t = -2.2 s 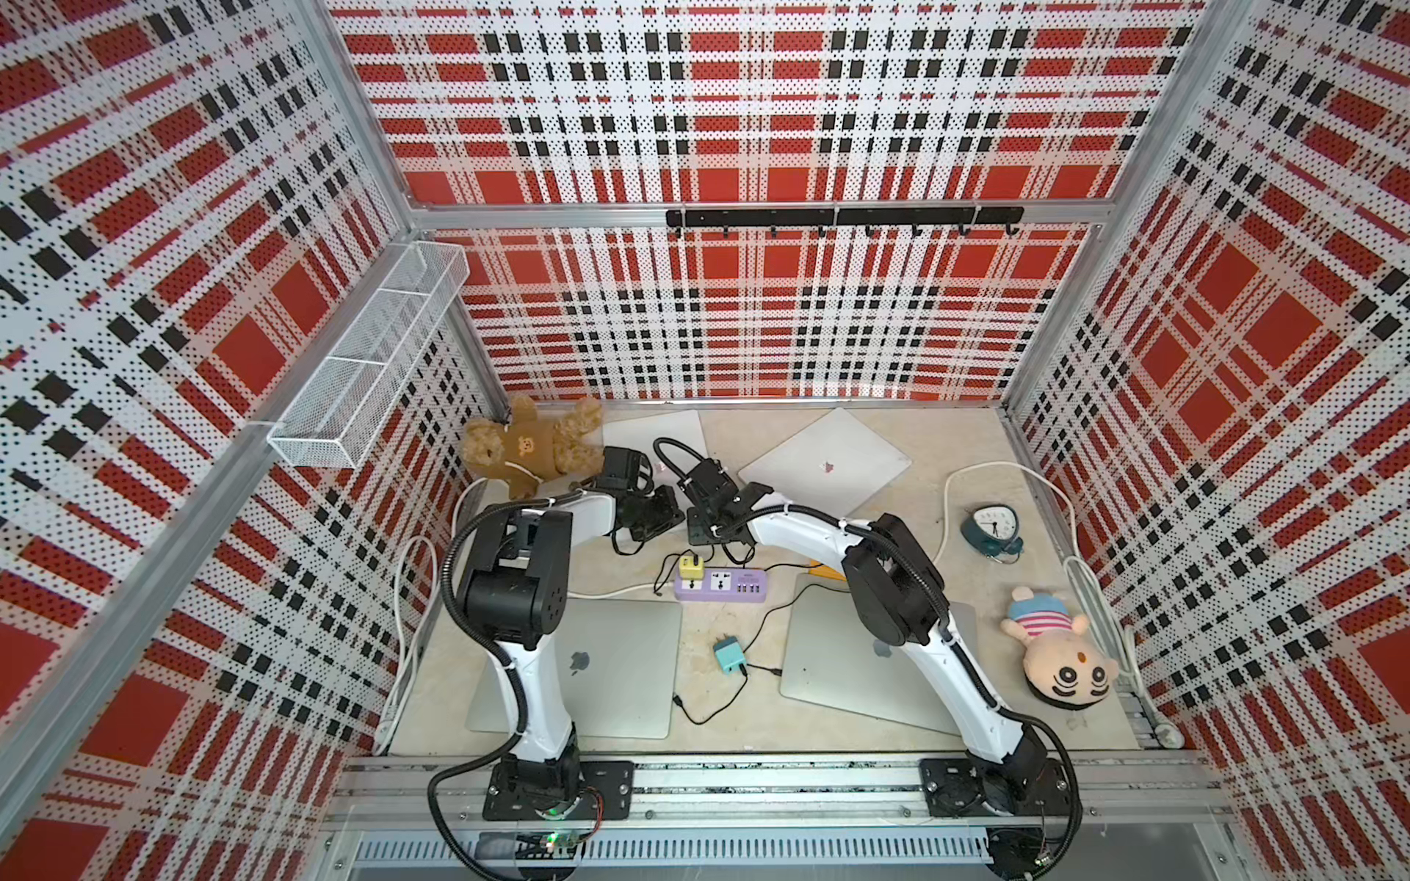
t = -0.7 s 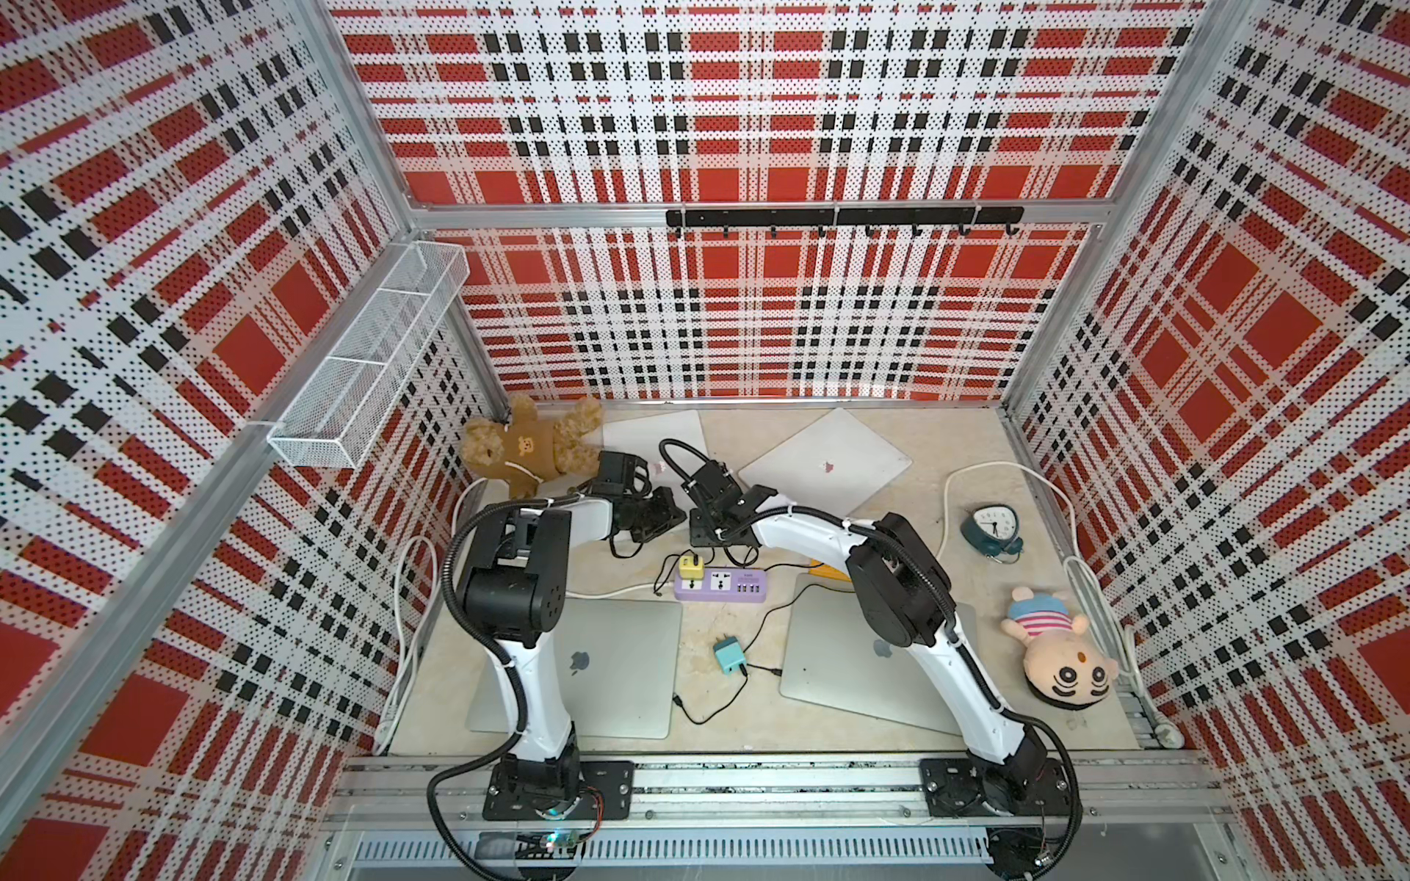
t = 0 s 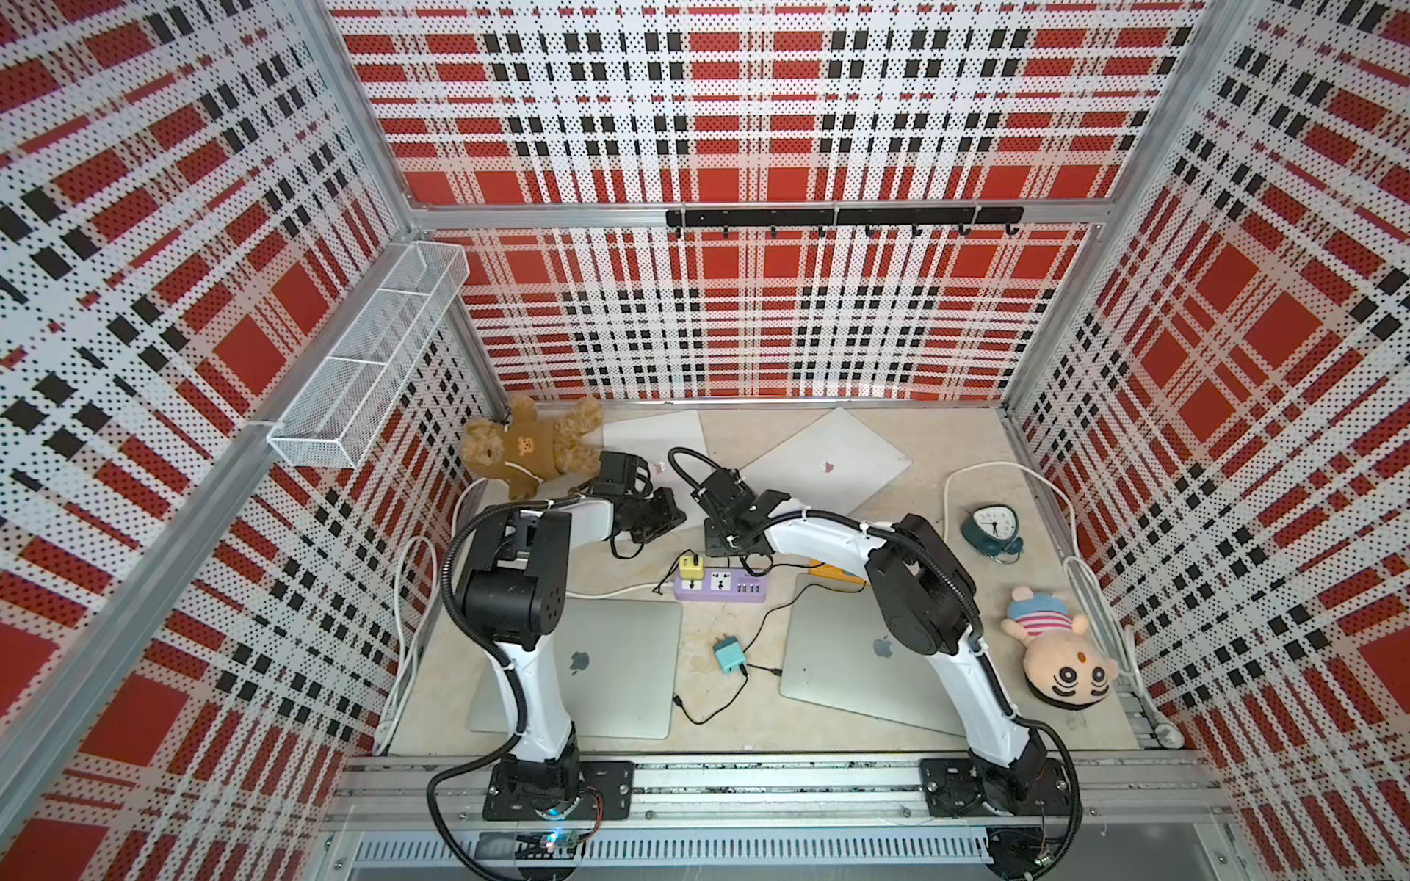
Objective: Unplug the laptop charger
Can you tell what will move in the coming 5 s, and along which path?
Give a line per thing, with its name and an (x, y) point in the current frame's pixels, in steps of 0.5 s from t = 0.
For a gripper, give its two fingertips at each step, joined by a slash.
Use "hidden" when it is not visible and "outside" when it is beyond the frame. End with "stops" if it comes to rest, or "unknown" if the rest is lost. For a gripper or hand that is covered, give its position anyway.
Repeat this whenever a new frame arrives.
robot's left gripper: (684, 519)/(685, 518) (675, 521)/(682, 517) (668, 492)/(691, 485) (670, 509)/(708, 505) (671, 544)/(711, 546) (675, 555)/(709, 559) stops
robot's right gripper: (720, 540)/(727, 539) (725, 532)/(740, 532) (741, 548)/(757, 548) (749, 551)/(764, 552) (748, 553)/(762, 555) (748, 555)/(762, 557) (747, 559)/(761, 561) (741, 559)/(755, 562) (746, 581)/(752, 583) stops

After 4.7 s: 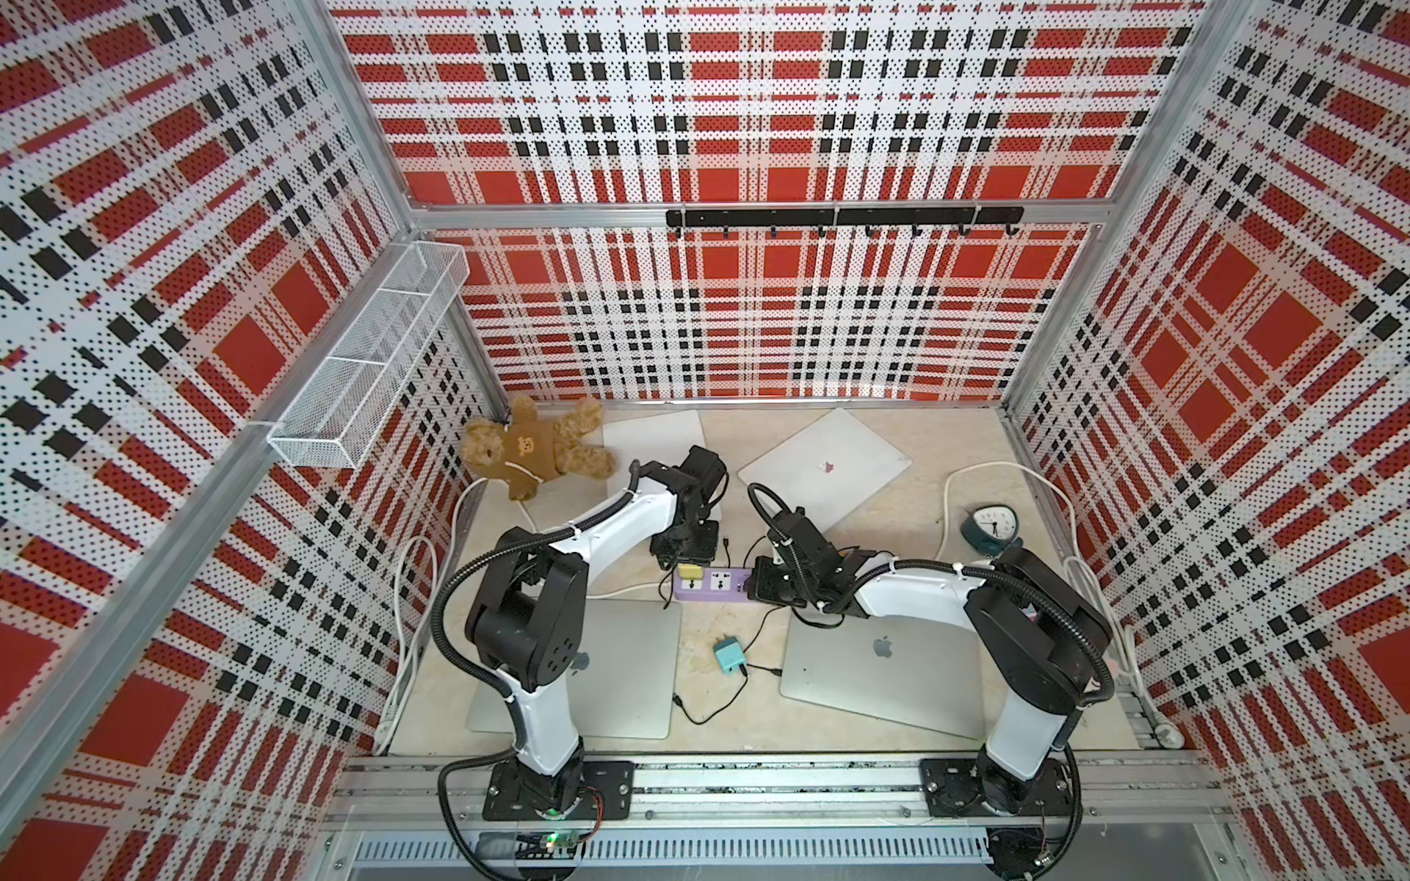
robot's left gripper: (681, 559)/(703, 561) (679, 559)/(702, 560) (679, 560)/(702, 561) (678, 560)/(701, 560) (680, 561)/(703, 561) (678, 556)/(701, 556) (672, 541)/(695, 540) (655, 518)/(678, 520) (658, 509)/(680, 513) (664, 533)/(685, 540) (670, 531)/(689, 539)

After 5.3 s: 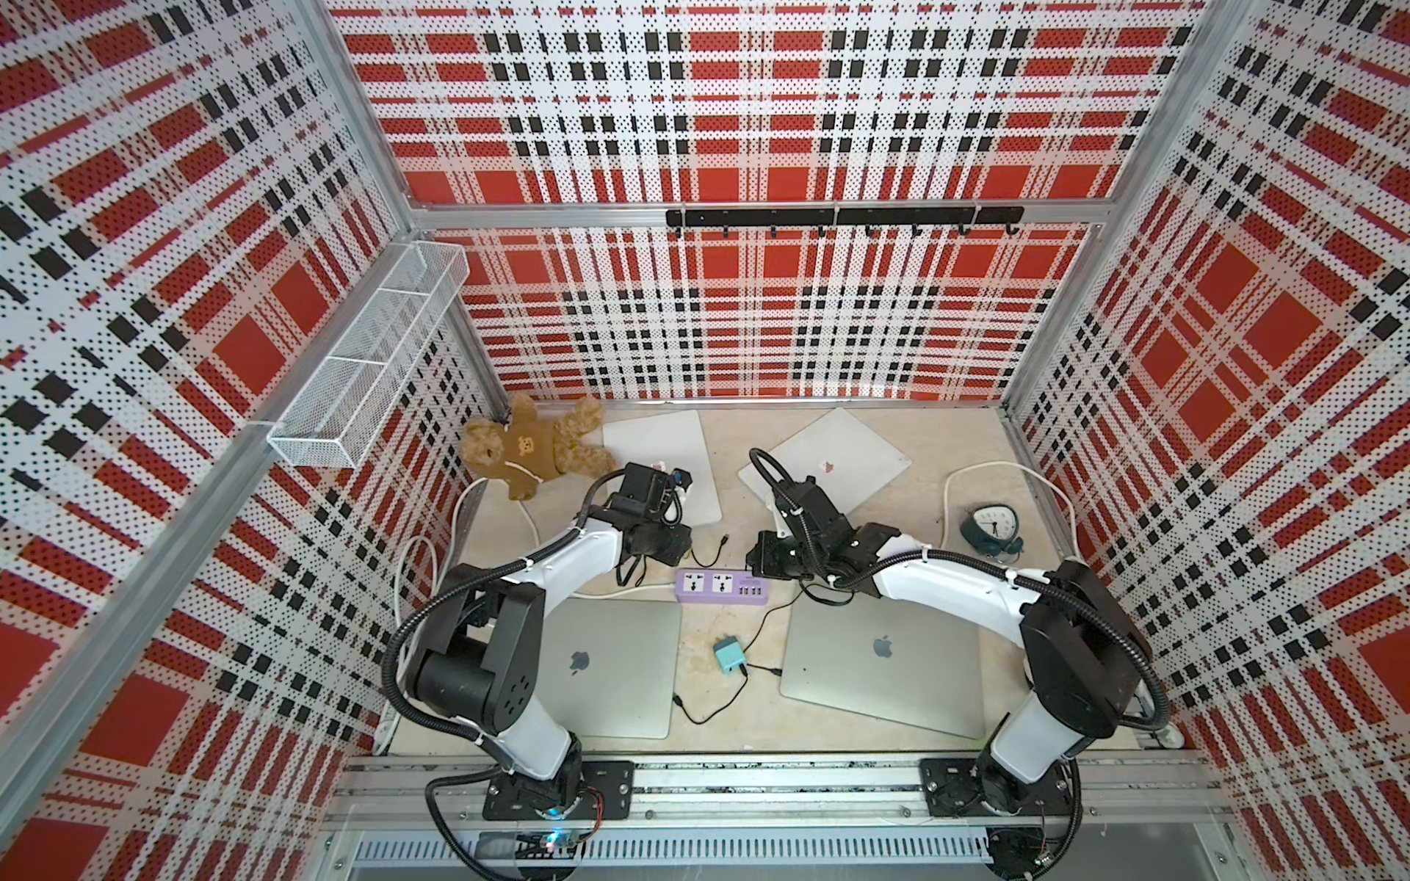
robot's left gripper: (669, 537)/(688, 545) (666, 538)/(685, 546) (664, 539)/(684, 547) (662, 541)/(682, 548) (659, 542)/(679, 548) (653, 546)/(675, 552) (646, 551)/(672, 558) (644, 551)/(669, 558) (642, 546)/(670, 555) (692, 539)/(721, 552) (725, 632)/(752, 651)
robot's right gripper: (748, 559)/(749, 559) (748, 559)/(749, 559) (749, 559)/(750, 559) (750, 561)/(750, 561) (752, 561)/(753, 562) (753, 562)/(754, 562) (753, 561)/(754, 561) (754, 560)/(755, 560) (756, 560)/(757, 560) (781, 567)/(782, 567) (822, 565)/(824, 566)

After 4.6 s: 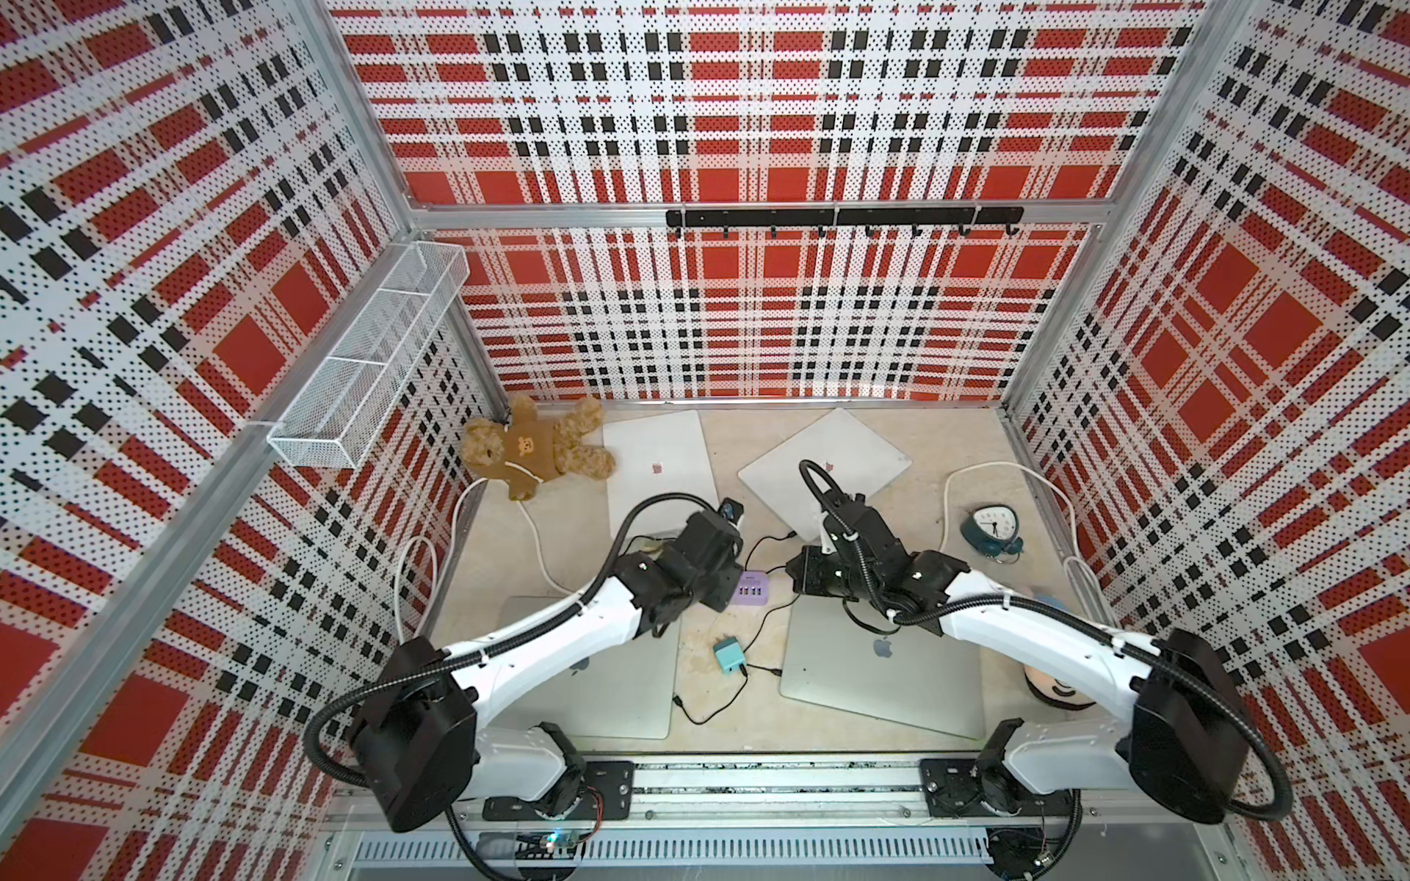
robot's left gripper: (705, 559)/(734, 574) (726, 637)/(753, 656) (714, 641)/(740, 659) (717, 632)/(744, 648) (725, 566)/(753, 592) (737, 578)/(751, 616) (752, 605)/(754, 638) (767, 641)/(764, 668) (768, 656)/(765, 680) stops
robot's right gripper: (789, 566)/(791, 566) (826, 571)/(828, 572) (835, 581)/(837, 581) (833, 586)/(835, 586) (848, 595)/(851, 596) (843, 607)/(845, 607) (835, 630)/(837, 631) (838, 647)/(840, 648) stops

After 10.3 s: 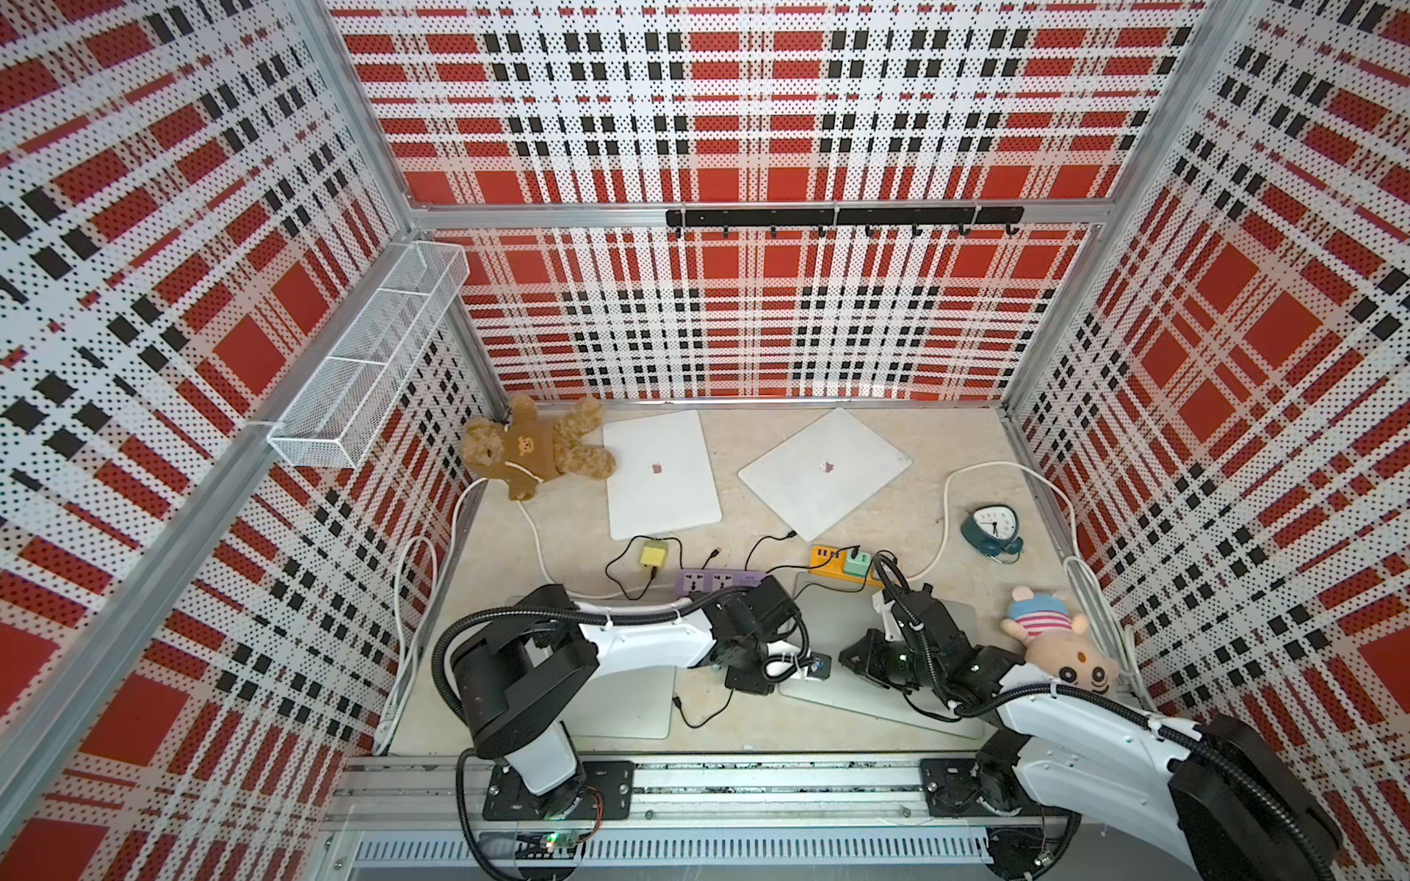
robot's left gripper: (772, 666)/(771, 672) (755, 649)/(754, 655) (757, 638)/(755, 657) (764, 604)/(766, 627) (767, 538)/(776, 549) (790, 526)/(792, 526) (811, 536)/(812, 537) (824, 546)/(825, 546) stops
robot's right gripper: (841, 658)/(844, 659) (842, 657)/(844, 659) (842, 657)/(844, 659) (850, 646)/(853, 648) (874, 587)/(880, 589) (890, 566)/(904, 571) (905, 558)/(922, 564) (902, 562)/(921, 569) (897, 562)/(920, 569) (892, 564)/(918, 572) (885, 564)/(913, 572)

